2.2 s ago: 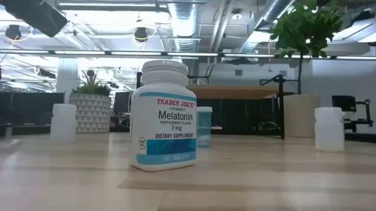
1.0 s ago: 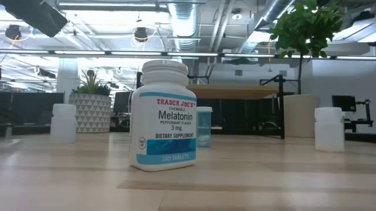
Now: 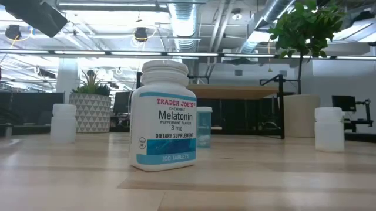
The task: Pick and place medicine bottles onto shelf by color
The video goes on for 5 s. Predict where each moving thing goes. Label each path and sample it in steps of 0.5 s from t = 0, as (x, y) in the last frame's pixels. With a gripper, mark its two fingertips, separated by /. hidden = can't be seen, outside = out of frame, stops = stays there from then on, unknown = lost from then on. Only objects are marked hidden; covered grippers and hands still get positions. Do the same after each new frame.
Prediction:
robot's left gripper: (57, 32)/(57, 32) (58, 33)/(58, 33) (62, 33)/(62, 33) (85, 13)/(85, 13) outside outside outside (136, 5)/outside (137, 16)/(134, 6) (136, 25)/(133, 17) (137, 26)/(134, 18)
robot's right gripper: outside outside outside outside outside outside outside (333, 11)/(322, 28) (345, 37)/(327, 53) (349, 84)/(322, 91) (346, 107)/(319, 111)

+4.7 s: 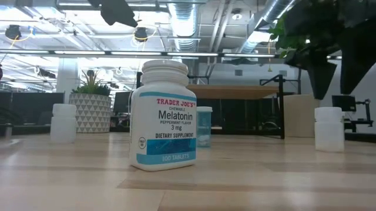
small white pill bottle: (330, 130) (329, 123) (329, 115) (328, 108) (275, 35) (230, 25) (225, 54) (234, 71) (239, 78) stops
robot's right gripper: (347, 96)/(320, 101) (348, 118)/(321, 119) (339, 119)/(319, 120) (334, 91)/(317, 94) (280, 16)/(269, 23) (225, 19)/(223, 20) (224, 54)/(225, 54) (235, 72)/(236, 72) (237, 77)/(238, 77) (238, 77)/(238, 78) (232, 70)/(233, 71)

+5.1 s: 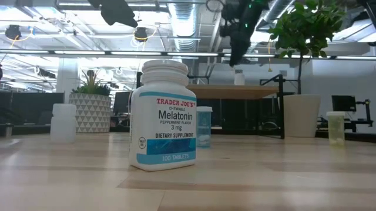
small white pill bottle: (63, 124) (63, 124) (63, 124) (63, 124) (63, 124) (63, 124) (63, 124) (64, 124) (64, 124) (64, 124) (71, 117)
robot's left gripper: (137, 26)/(134, 18) (137, 26)/(134, 18) (136, 27)/(134, 18) (125, 35)/(123, 26) (64, 50)/(58, 38) (31, 75)/(19, 66) (40, 100)/(29, 93) (53, 122)/(41, 122) (65, 123)/(53, 124) (72, 121)/(60, 120) (71, 120)/(65, 120)
robot's right gripper: (228, 63)/(230, 64) (232, 34)/(233, 39) outside/(260, 10) outside (339, 7)/(325, 21) (321, 13)/(309, 25) (317, 18)/(305, 29) stops

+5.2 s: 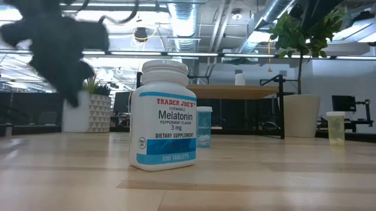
small white pill bottle: (76, 112) (169, 32) (201, 30) (206, 45) (207, 57) (202, 66) (198, 73) stops
robot's left gripper: (89, 103)/(85, 101) (172, 26)/(173, 21) (203, 27)/(205, 24) (214, 43)/(217, 40) (200, 58)/(202, 55) (196, 65)/(199, 62) (198, 70)/(201, 68) (196, 71)/(200, 69) (195, 72)/(199, 69) (199, 51)/(203, 48) (173, 43)/(176, 38)
robot's right gripper: (316, 20)/(305, 30) (315, 20)/(306, 29) (316, 21)/(307, 30) (317, 21)/(307, 30) (317, 21)/(307, 30) (317, 21)/(307, 30) (317, 21)/(307, 30) (317, 21)/(307, 30) (317, 22)/(307, 30) (317, 22)/(307, 30) (282, 16)/(276, 22)

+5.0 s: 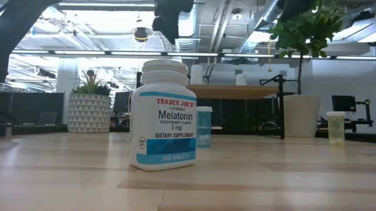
robot's left gripper: (173, 43)/(176, 38) (168, 4)/outside outside (98, 22)/(96, 13) (102, 53)/(102, 46) (124, 56)/(123, 48) (134, 44)/(134, 35) stops
robot's right gripper: (282, 16)/(276, 22) (235, 19)/(237, 22) (207, 16)/(211, 17) (189, 18)/(199, 19) (186, 44)/(193, 44) (186, 51)/(190, 54) (194, 59)/(195, 61) (193, 57)/(195, 60) (187, 64)/(189, 66) (194, 71)/(195, 72) (195, 72)/(197, 73)

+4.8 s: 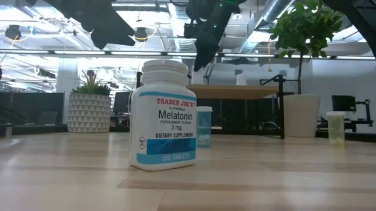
small white pill bottle: (197, 75) (198, 75) (216, 68) (233, 39) (257, 32) (276, 45) (261, 63) (250, 73) (248, 79) stops
robot's right gripper: (195, 72)/(197, 73) (197, 72)/(198, 73) (215, 61)/(214, 63) (234, 33)/(233, 36) (264, 16)/(264, 20) (278, 38)/(278, 42) (257, 58)/(258, 60) (248, 67)/(250, 68) (245, 74)/(248, 75) stops

